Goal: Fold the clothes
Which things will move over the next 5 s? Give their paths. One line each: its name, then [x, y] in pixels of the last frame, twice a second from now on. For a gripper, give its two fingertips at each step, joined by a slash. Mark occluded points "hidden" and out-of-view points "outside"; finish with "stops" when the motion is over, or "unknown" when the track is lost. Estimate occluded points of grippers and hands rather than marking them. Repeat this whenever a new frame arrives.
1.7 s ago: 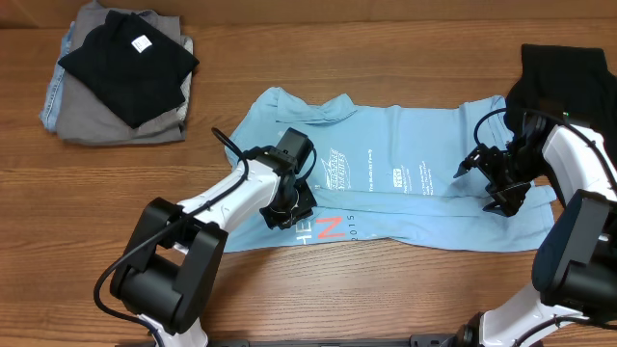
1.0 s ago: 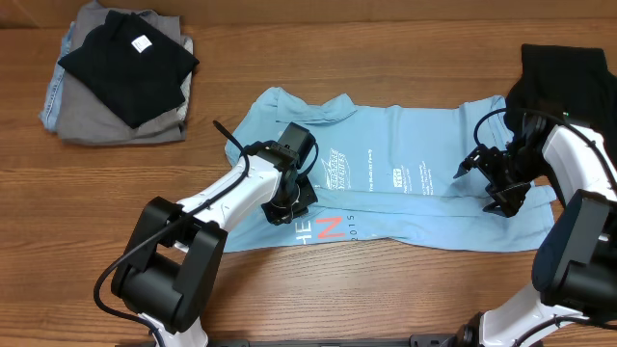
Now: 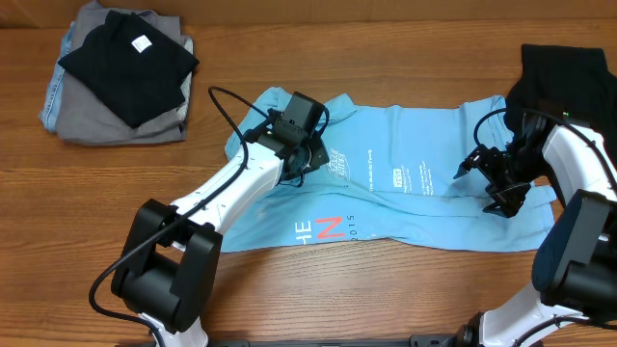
robot's left gripper: [310, 158]/[311, 158] [305, 139]/[326, 134] [256, 171]/[284, 161] [257, 190]/[282, 178] [251, 187]/[271, 176] [253, 186]/[271, 176] [263, 180]/[267, 177] [270, 152]/[270, 152] [244, 148]/[276, 129] [246, 118]/[282, 103] [279, 145]/[280, 145]

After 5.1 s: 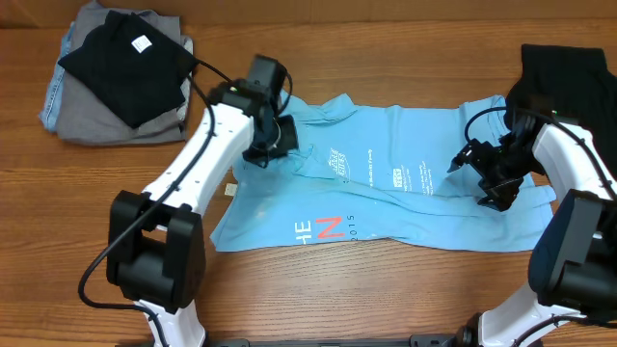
robot's left gripper: [283, 153]/[284, 153] [290, 175]/[290, 175] [285, 166]/[285, 166] [272, 135]/[276, 134] [275, 136]/[275, 136] [300, 176]/[300, 176] stops

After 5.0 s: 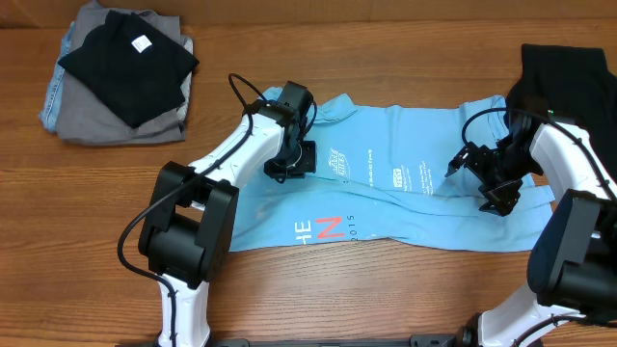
robot's left gripper: [302, 174]/[302, 174] [311, 142]/[312, 142] [304, 130]/[316, 129] [306, 100]/[334, 101] [303, 91]/[334, 92] [262, 102]/[291, 99] [269, 110]/[294, 107] [274, 113]/[294, 111] [283, 111]/[286, 111] stops
robot's right gripper: [446, 177]/[480, 208] [446, 177]/[480, 208] [447, 175]/[480, 206] [445, 176]/[479, 207] [443, 176]/[475, 207] [443, 176]/[476, 207] [443, 176]/[476, 207] [444, 176]/[477, 207] [448, 171]/[481, 202] [482, 148]/[512, 182] [489, 73]/[516, 100]

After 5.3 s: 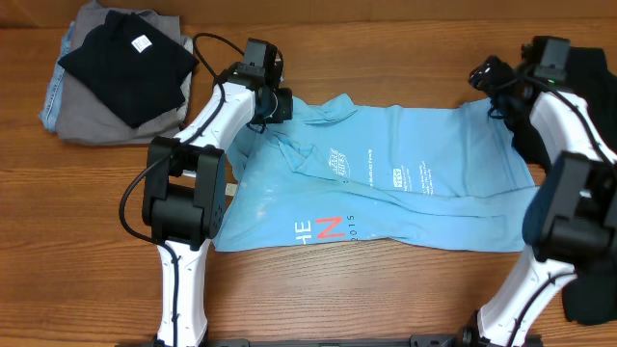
light blue T-shirt: [376, 178] [376, 178] [376, 178] [376, 178] [376, 178] [378, 179] [381, 181] [376, 190] [373, 196] [372, 200] [371, 202]
robot's left gripper: [282, 113]/[283, 113] [282, 115]/[283, 115] [282, 115]/[283, 115] [282, 115]/[283, 115] [282, 115]/[282, 115] [279, 100]/[279, 100] [244, 122]/[245, 122] [200, 134]/[200, 134] [212, 151]/[212, 151] [229, 173]/[229, 173] [227, 196]/[227, 196]
robot's right gripper: [471, 77]/[498, 101] [476, 79]/[504, 104] [474, 89]/[498, 109] [490, 94]/[496, 99] [497, 102]/[497, 102] [510, 103]/[510, 103] [527, 131]/[527, 131] [554, 150]/[554, 150] [576, 165]/[576, 165] [599, 194]/[599, 194] [591, 209]/[591, 209]

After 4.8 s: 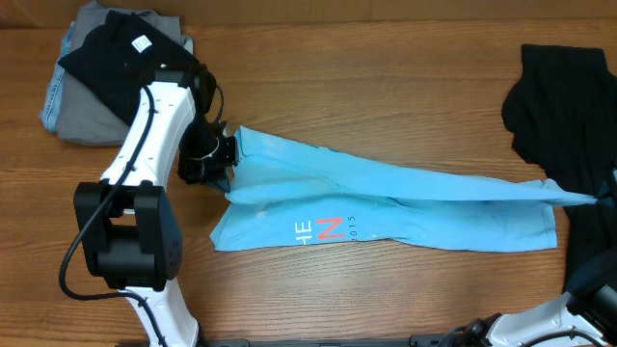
light blue T-shirt: [371, 201] [370, 203] [368, 203] [366, 203] [366, 203] [366, 203] [366, 203] [364, 204] [338, 205] [295, 206] [275, 207]
robot's left gripper: [228, 191]/[228, 191] [226, 200]/[226, 200] [224, 221]/[237, 218] [234, 203]/[271, 194] [246, 187]/[283, 180] [224, 154]/[273, 153] [279, 189]/[283, 189] [280, 208]/[280, 208] [251, 208]/[251, 208] [196, 212]/[197, 211] [168, 199]/[171, 197]
robot's right gripper: [600, 201]/[600, 201] [590, 210]/[590, 210] [583, 190]/[602, 230] [557, 174]/[582, 214] [541, 158]/[571, 200] [543, 155]/[573, 197] [555, 176]/[561, 185] [533, 176]/[533, 177] [513, 178]/[514, 179] [498, 192]/[502, 196] [482, 186]/[497, 199]

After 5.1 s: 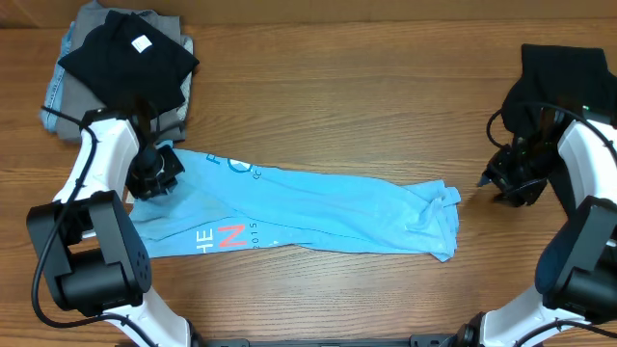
light blue T-shirt: [271, 207] [271, 207] [271, 207] [271, 207] [272, 207] [292, 205] stops
robot's left gripper: [168, 192]/[171, 191] [171, 190]/[176, 187] [172, 191]/[176, 188] [171, 191]/[176, 189] [171, 191]/[176, 189] [172, 189]/[176, 186] [159, 159]/[179, 145] [149, 151]/[189, 122] stops
robot's right gripper: [475, 188]/[489, 200] [425, 191]/[450, 205] [424, 193]/[447, 207] [431, 194]/[437, 198] [442, 186]/[442, 186] [476, 184]/[482, 190] [477, 167]/[511, 198] [485, 170]/[519, 206] [515, 183]/[550, 224] [487, 201]/[517, 240] [486, 200]/[514, 238]

